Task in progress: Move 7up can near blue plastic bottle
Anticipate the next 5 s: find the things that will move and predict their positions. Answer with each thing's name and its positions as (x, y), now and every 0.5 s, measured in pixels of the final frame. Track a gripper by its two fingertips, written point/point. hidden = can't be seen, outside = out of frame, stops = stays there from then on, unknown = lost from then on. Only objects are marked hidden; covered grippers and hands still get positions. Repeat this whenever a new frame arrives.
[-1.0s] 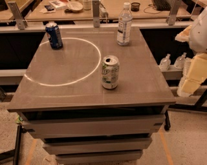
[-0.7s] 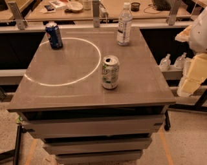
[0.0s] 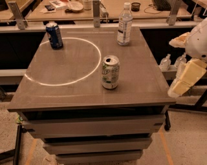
7up can: (110, 72) (110, 72) (110, 72) (110, 72) (110, 72) (110, 72) (110, 72) (111, 72) (112, 73) (122, 64) (135, 54)
robot gripper: (171, 94)/(170, 43) (160, 97)/(161, 51) (154, 98)/(154, 54) (143, 95)/(144, 53) (132, 92)/(135, 52) (122, 91)/(125, 52) (113, 94)/(116, 57) (109, 91)/(113, 63) (107, 86)/(112, 68) (116, 77)/(122, 60) (128, 66)/(134, 51)

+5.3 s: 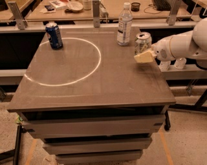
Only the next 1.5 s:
7up can: (143, 47) (145, 41) (142, 38) (139, 36)
robot gripper: (136, 58)/(141, 45) (138, 51)/(143, 40) (135, 47)/(141, 37) (133, 45)/(138, 36)

